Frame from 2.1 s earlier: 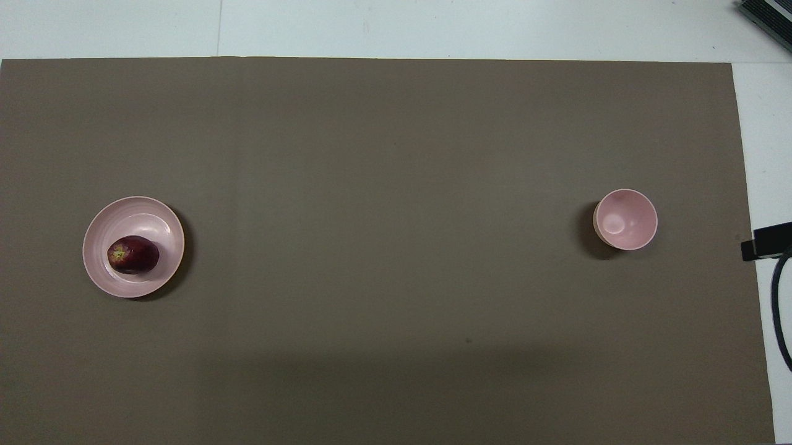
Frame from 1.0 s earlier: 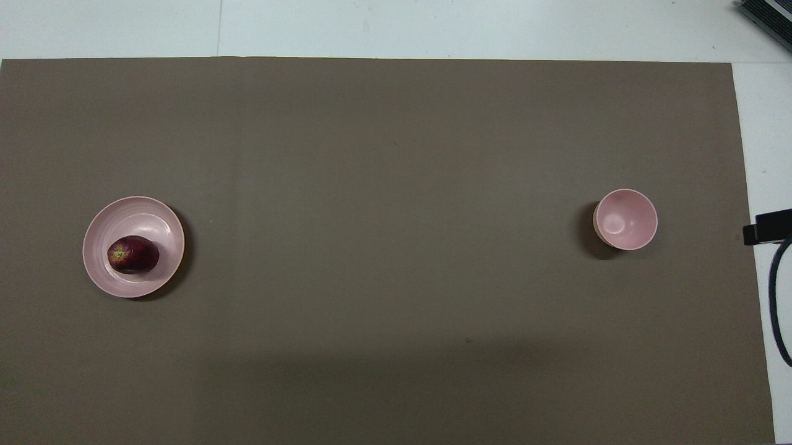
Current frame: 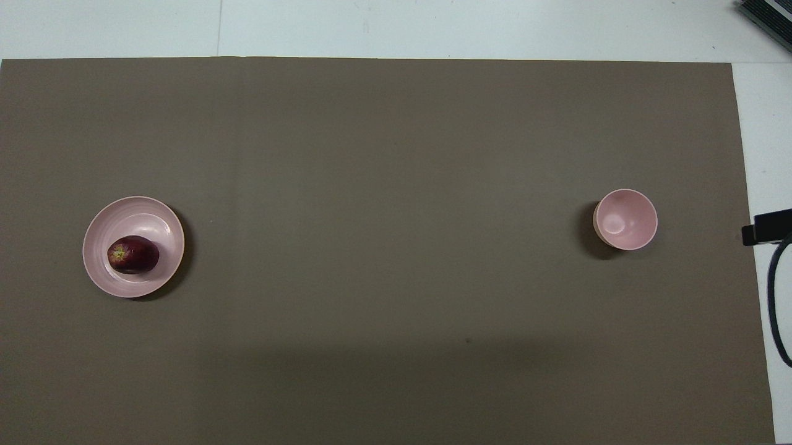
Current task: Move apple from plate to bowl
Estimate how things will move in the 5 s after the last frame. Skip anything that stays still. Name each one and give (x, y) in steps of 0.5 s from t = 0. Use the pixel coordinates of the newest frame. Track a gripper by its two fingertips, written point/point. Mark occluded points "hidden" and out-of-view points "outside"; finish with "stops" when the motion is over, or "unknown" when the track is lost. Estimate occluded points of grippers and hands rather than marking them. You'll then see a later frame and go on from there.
dark red apple: (132, 255) (132, 255) (132, 255) (132, 255) (132, 255) (132, 255) (132, 255) (132, 255) (130, 254) (160, 247) (244, 234)
robot's left gripper: outside outside (44, 233)/outside (85, 229)/(25, 230) (110, 242)/(58, 238) (134, 245)/(88, 243) (145, 249)/(102, 247) (143, 253)/(111, 250) (136, 254)/(105, 252) (156, 243)/(128, 244) (247, 228)/(223, 236)

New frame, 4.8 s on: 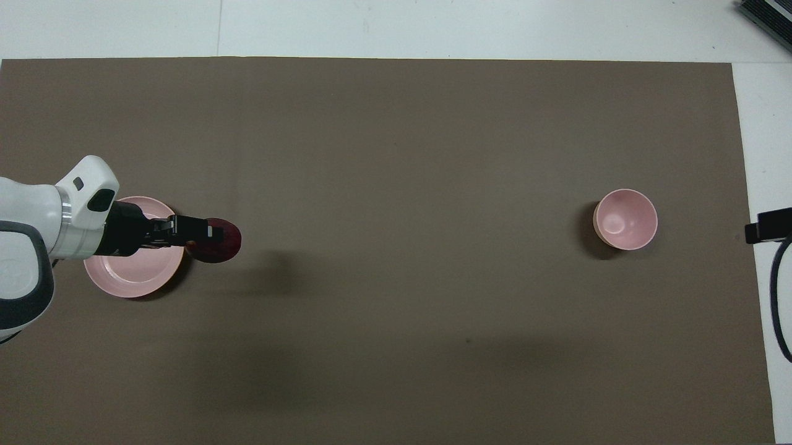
dark red apple: (213, 240) (300, 224) (371, 212) (411, 216) (433, 218) (437, 217) (437, 216) (437, 215) (437, 215) (438, 216) (453, 213)
robot's left gripper: (218, 233)/(192, 239) (304, 212)/(283, 225) (374, 198)/(356, 216) (420, 207)/(401, 227) (436, 207)/(416, 226) (437, 205)/(416, 225) (438, 205)/(417, 225) (438, 204)/(417, 224) (438, 204)/(417, 224) (439, 205)/(418, 224) (440, 201)/(412, 227)
robot's right gripper: outside/(752, 234) outside/(727, 253) (708, 261)/(653, 246) (603, 265)/(561, 223) (540, 241)/(511, 187) (506, 228)/(479, 173) (472, 213)/(445, 158) (464, 224)/(435, 170) (457, 236)/(428, 183) (452, 235)/(428, 193) (467, 231)/(444, 190)

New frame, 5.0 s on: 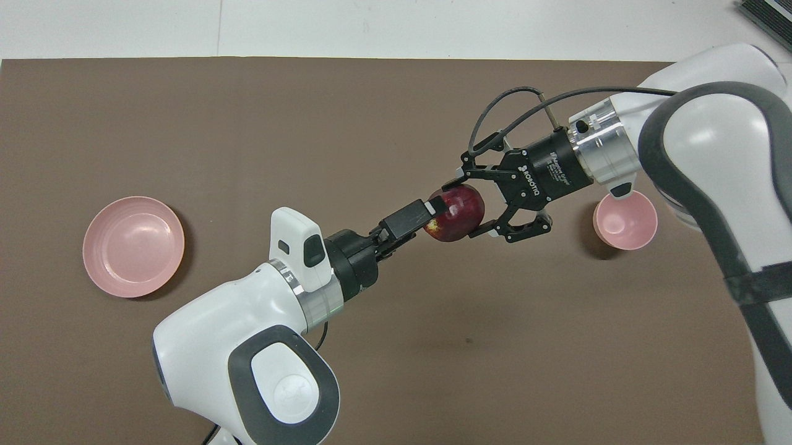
dark red apple: (454, 213) (536, 211) (600, 208) (628, 211) (633, 214) (632, 215) (630, 216) (627, 216) stops
robot's left gripper: (440, 201)/(412, 227) (423, 193)/(397, 220) (387, 184)/(361, 210) (364, 194)/(333, 212) (311, 218)/(272, 224) (220, 227)/(171, 225) (122, 223)/(54, 216) (54, 230)/outside (34, 238)/outside (16, 240)/outside (13, 242)/outside
robot's right gripper: (469, 231)/(446, 190) (548, 221)/(520, 189) (624, 206)/(589, 195) (648, 204)/(612, 203) (650, 206)/(616, 207) (648, 206)/(615, 207) (647, 209)/(614, 209) (645, 208)/(612, 209) (643, 209)/(610, 210) stops

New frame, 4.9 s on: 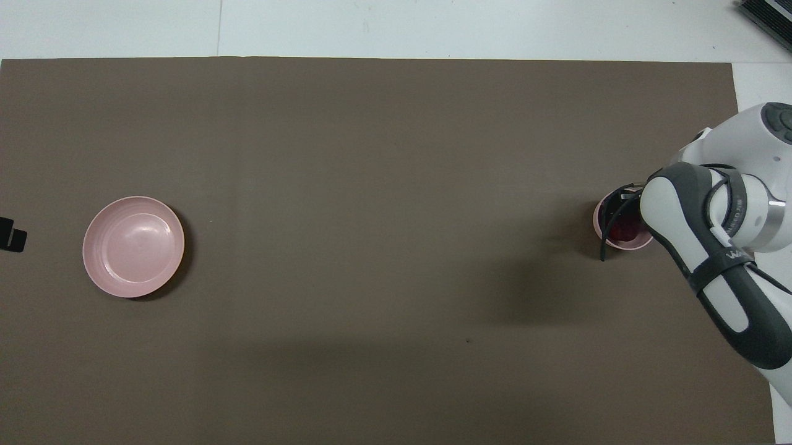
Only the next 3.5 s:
robot's right gripper: (641, 213)/(608, 214) (646, 213)/(606, 214) (654, 205)/(610, 206) (682, 195)/(629, 196) (772, 201)/(704, 200) outside/(759, 223) outside/(752, 240) outside/(752, 250)

